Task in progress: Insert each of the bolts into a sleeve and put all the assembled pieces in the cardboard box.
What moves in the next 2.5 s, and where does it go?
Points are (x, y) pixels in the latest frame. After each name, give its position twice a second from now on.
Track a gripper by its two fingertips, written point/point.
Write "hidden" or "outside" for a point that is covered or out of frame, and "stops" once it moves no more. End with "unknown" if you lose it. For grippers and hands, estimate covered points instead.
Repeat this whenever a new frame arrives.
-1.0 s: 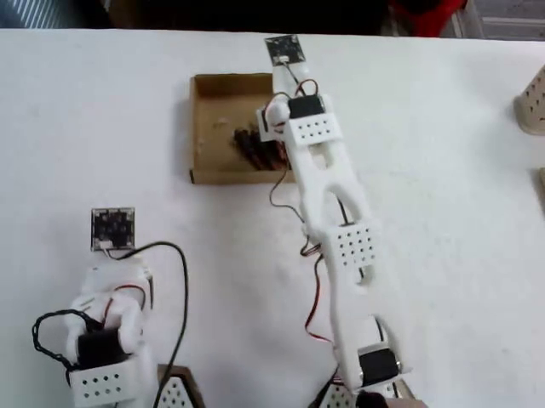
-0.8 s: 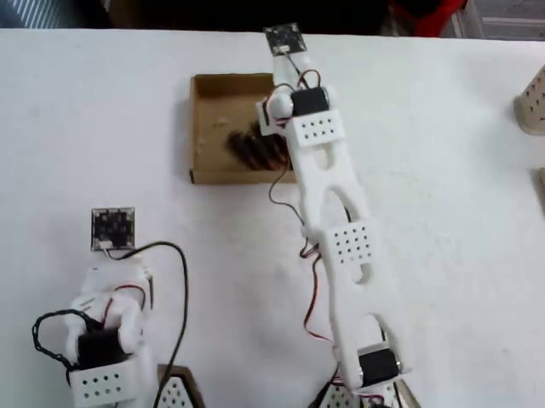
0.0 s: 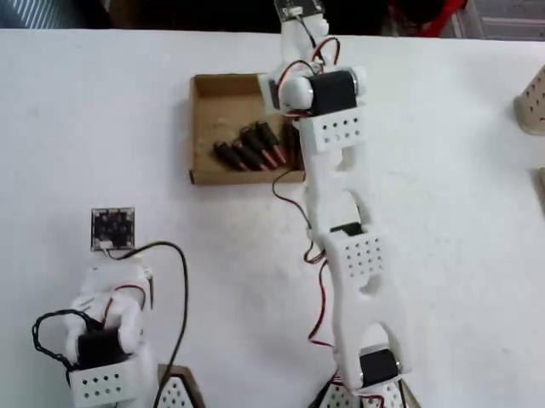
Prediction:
right gripper: (287, 92)/(307, 88) (296, 105)/(315, 101) (326, 186)/(343, 181) (348, 269)/(358, 266) (348, 289)/(356, 287) (348, 295)/(356, 293)

